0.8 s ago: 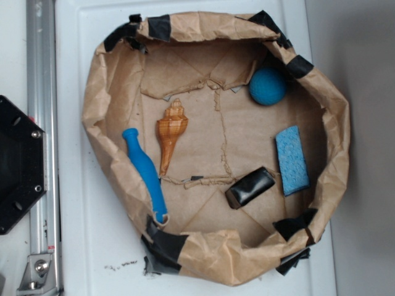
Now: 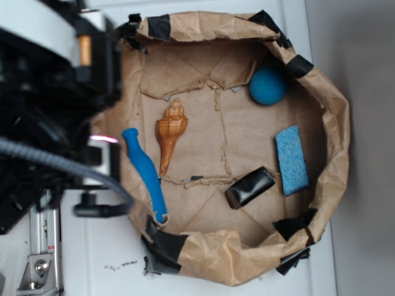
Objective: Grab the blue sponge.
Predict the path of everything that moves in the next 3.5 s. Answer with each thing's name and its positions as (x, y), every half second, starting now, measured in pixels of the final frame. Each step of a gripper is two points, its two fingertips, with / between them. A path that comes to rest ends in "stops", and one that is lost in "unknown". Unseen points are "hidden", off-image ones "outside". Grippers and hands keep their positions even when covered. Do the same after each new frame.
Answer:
blue sponge: (292, 160) (292, 160) (292, 160) (292, 160) (292, 163) (293, 163) (283, 149) (268, 134)
black box: (250, 187) (250, 187) (250, 187) (250, 187) (253, 190) (260, 191) (268, 184) (264, 187)
black robot gripper: (104, 37)/(106, 141) (240, 85)/(206, 164) (259, 95)/(218, 155) (284, 117)/(236, 161) (301, 141)/(260, 177) (300, 148)/(276, 169) (282, 135)/(268, 158) (257, 121)/(252, 150)

